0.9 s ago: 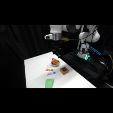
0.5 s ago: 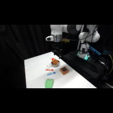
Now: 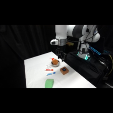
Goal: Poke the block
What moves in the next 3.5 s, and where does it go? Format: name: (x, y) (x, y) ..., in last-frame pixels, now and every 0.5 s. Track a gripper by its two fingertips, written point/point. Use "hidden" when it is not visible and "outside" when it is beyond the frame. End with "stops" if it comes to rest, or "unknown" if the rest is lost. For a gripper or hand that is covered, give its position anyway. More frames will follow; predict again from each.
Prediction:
black robot gripper: (59, 59)/(62, 61) (63, 62)/(64, 63) (65, 65)/(65, 65) (65, 67)/(66, 67) (65, 69)/(66, 69) (65, 69)/(66, 70) (65, 66)/(65, 67) (65, 64)/(65, 64)

